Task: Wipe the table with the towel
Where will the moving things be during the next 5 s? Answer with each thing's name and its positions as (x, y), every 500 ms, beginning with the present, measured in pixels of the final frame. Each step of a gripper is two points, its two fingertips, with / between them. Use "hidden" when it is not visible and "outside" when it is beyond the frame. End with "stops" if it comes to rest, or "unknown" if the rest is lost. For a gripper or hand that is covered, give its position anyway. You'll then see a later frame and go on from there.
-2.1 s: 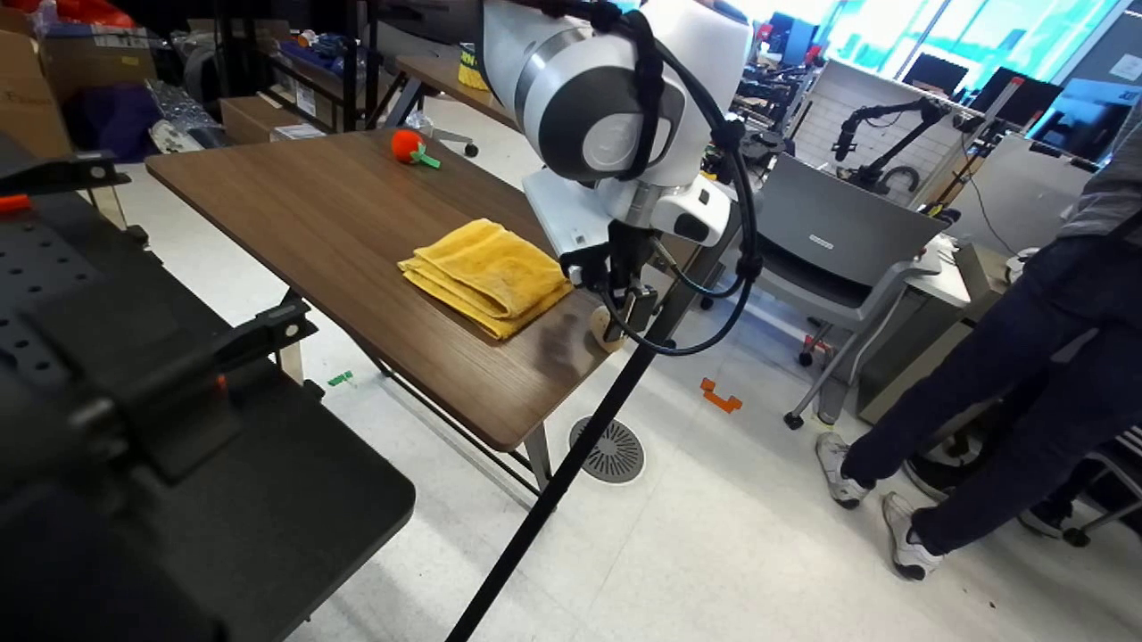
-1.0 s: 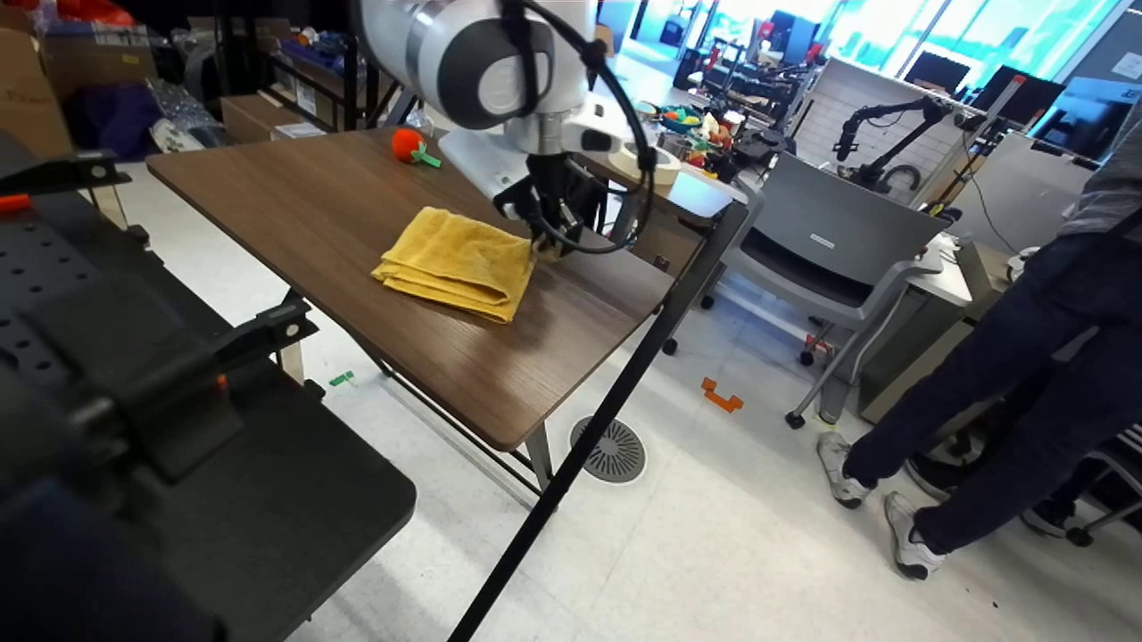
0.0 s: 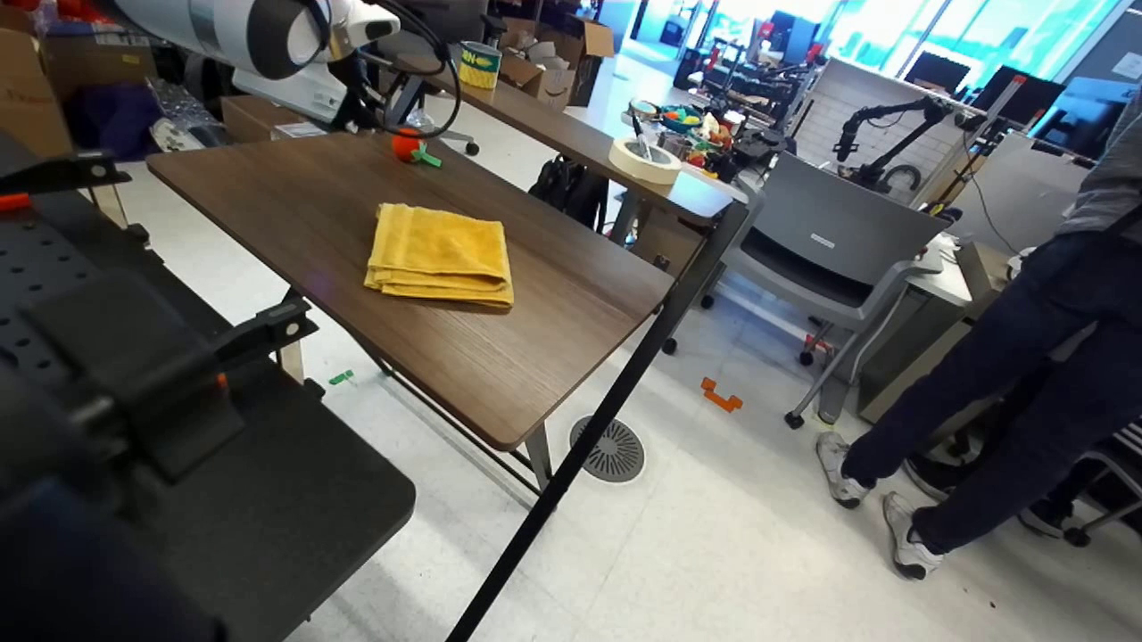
yellow folded towel: (439, 255) (439, 255) (439, 255) (439, 255) (439, 255) (444, 256) (460, 261) (556, 306) (583, 307) (562, 277) (563, 270)
gripper: (357, 131)/(348, 128) (356, 156)/(347, 152) (366, 167)/(342, 153) (380, 165)/(324, 136) (461, 157)/(402, 131) (472, 239)/(414, 212) (455, 278)/(399, 248) (593, 312)/(538, 290) (616, 315)/(565, 294) (552, 254)/(505, 237) (588, 278)/(541, 259)

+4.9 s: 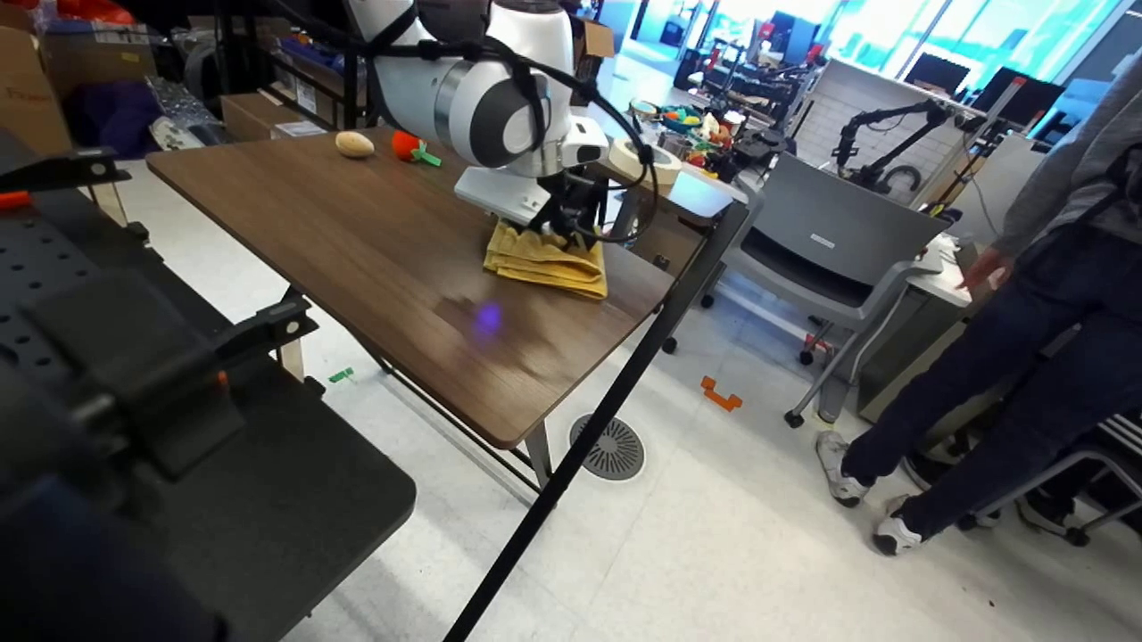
yellow folded towel: (546, 255) (582, 294) (492, 263) (409, 261) (458, 288) (504, 303) (520, 291) (530, 277) (528, 277) (520, 284) (531, 304)
gripper: (564, 262)/(517, 244) (618, 304)/(568, 284) (513, 267)/(458, 250) (411, 266)/(341, 245) (509, 334)/(448, 302) (567, 353)/(518, 316) (600, 344)/(558, 306) (584, 298)/(541, 267) (575, 265)/(533, 236) (529, 309)/(487, 272) (546, 330)/(506, 288)

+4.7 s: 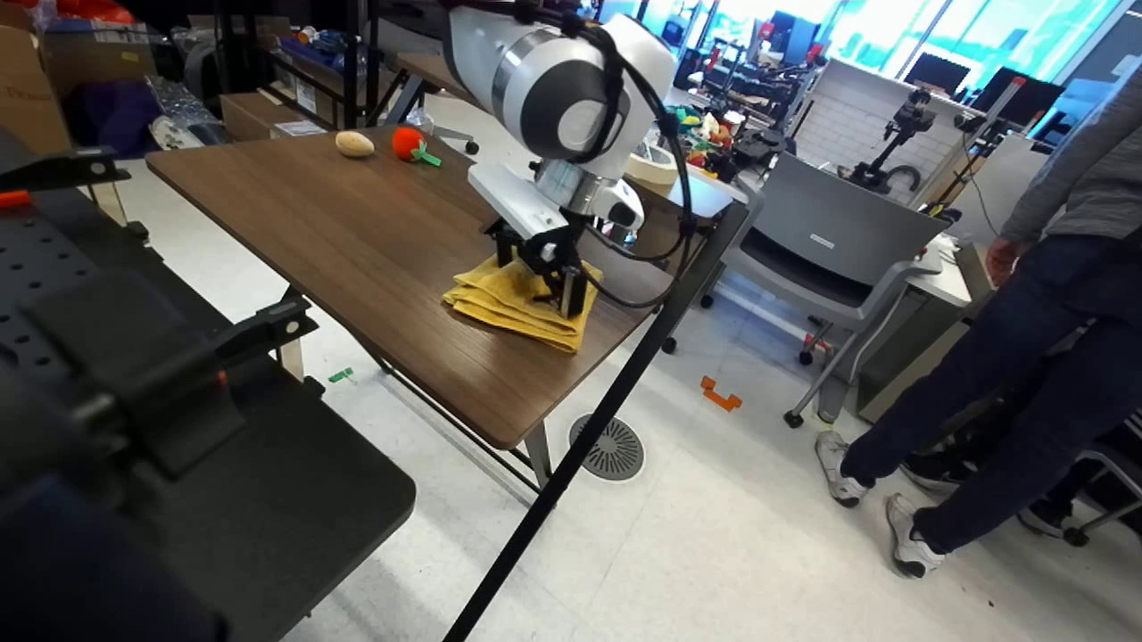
yellow folded towel: (526, 298) (530, 306) (484, 300) (431, 309) (489, 347) (565, 352) (572, 294) (510, 242) (423, 219) (346, 214) (403, 267)
gripper: (536, 323)/(495, 282) (545, 328)/(505, 286) (499, 322)/(447, 291) (418, 314)/(352, 292) (512, 368)/(456, 336) (581, 380)/(542, 337) (581, 311)/(553, 274) (514, 268)/(481, 236) (433, 245)/(386, 217) (360, 239)/(295, 219) (415, 285)/(351, 264)

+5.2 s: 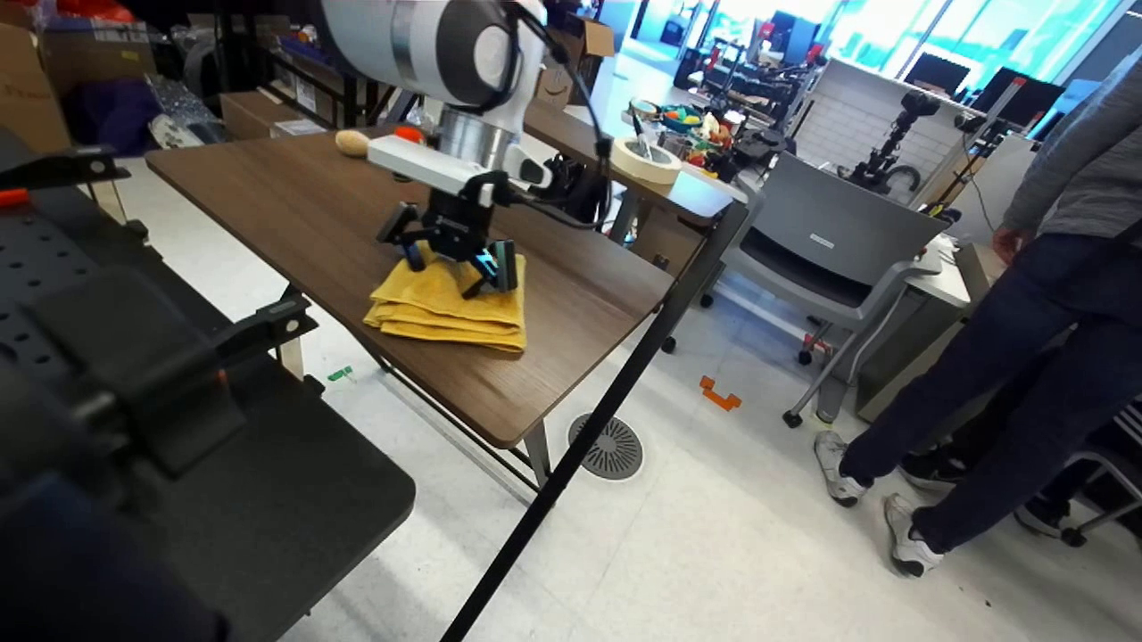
yellow folded towel: (451, 296) (544, 345) (534, 292) (554, 286) (573, 280) (545, 277) (470, 264) (382, 254) (301, 228) (297, 213) (385, 253)
gripper: (469, 316)/(408, 293) (564, 367)/(512, 333) (539, 302)/(492, 274) (514, 267)/(472, 241) (581, 298)/(547, 263) (561, 301)/(521, 267) (486, 287)/(434, 258) (397, 281)/(328, 260) (313, 250)/(232, 245) (295, 210)/(220, 218) (402, 260)/(332, 258)

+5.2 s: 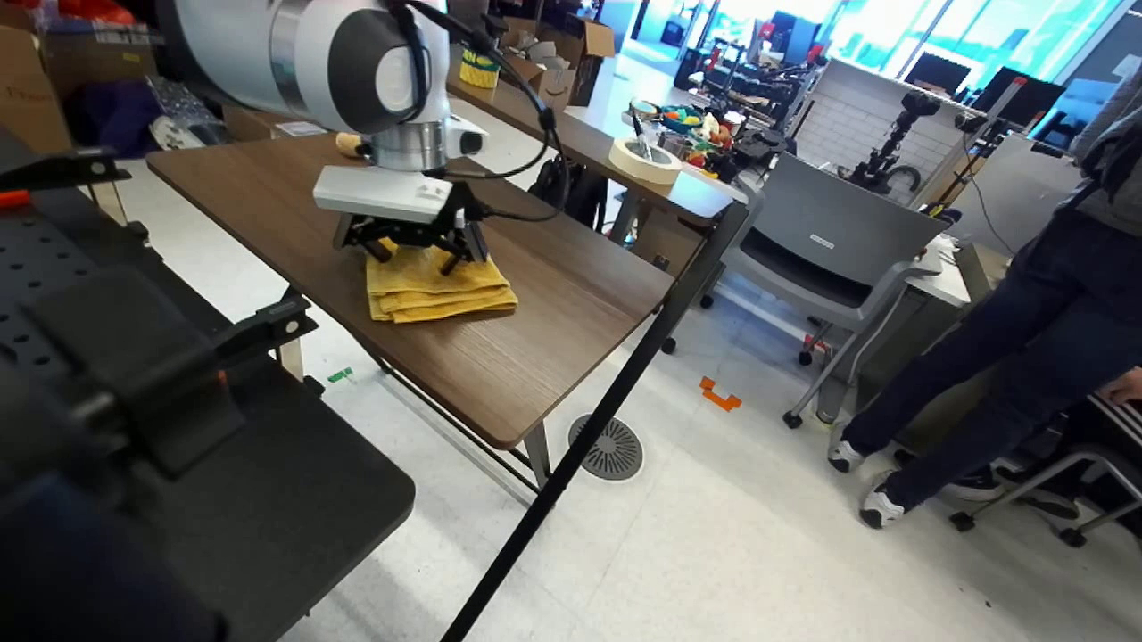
yellow folded towel: (437, 282) (519, 331) (484, 275) (490, 263) (496, 252) (503, 248) (514, 258) (522, 269) (520, 283) (518, 297) (503, 296)
gripper: (452, 289)/(383, 283) (539, 352)/(476, 328) (498, 298)/(443, 270) (517, 283)/(471, 251) (548, 295)/(505, 259) (495, 263)/(446, 233) (516, 276)/(468, 245) (528, 287)/(479, 256) (464, 263)/(405, 244) (487, 283)/(428, 265) (561, 345)/(505, 315)

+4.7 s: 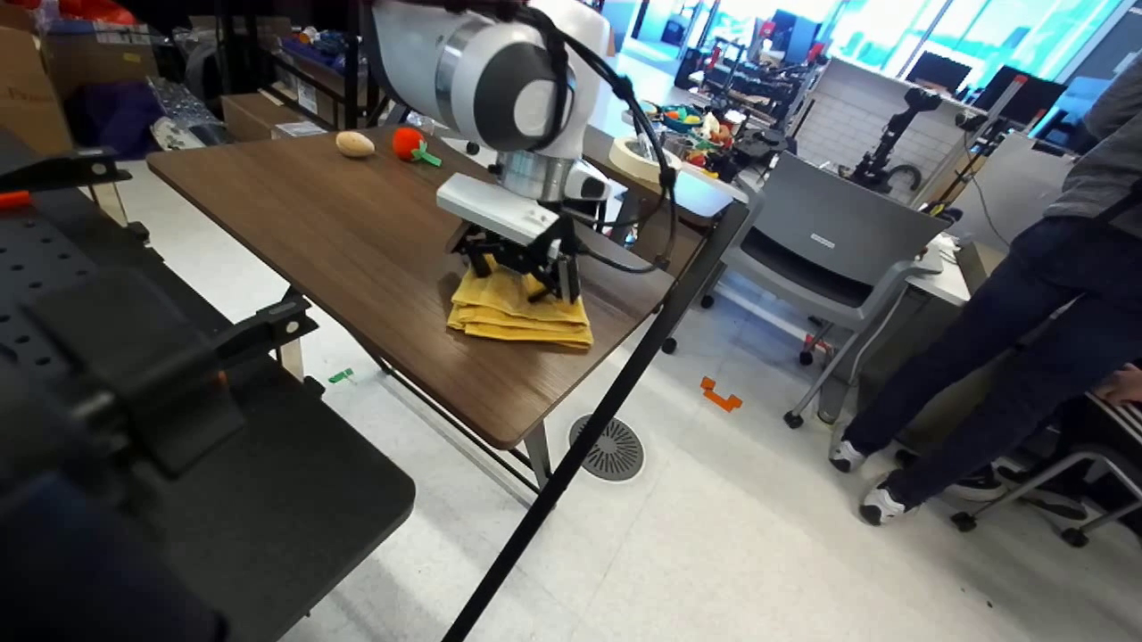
yellow folded towel: (517, 303) (490, 289) (462, 275) (481, 308) (507, 348) (477, 311) (396, 264) (411, 258) (484, 272) (505, 276) (505, 276)
gripper: (537, 323)/(480, 298) (551, 337)/(494, 310) (483, 296)/(419, 282) (455, 293)/(390, 277) (526, 368)/(463, 336) (497, 337)/(433, 313) (406, 283)/(335, 270) (416, 274)/(349, 260) (525, 289)/(467, 267) (513, 238)/(458, 215) (452, 158)/(390, 135)

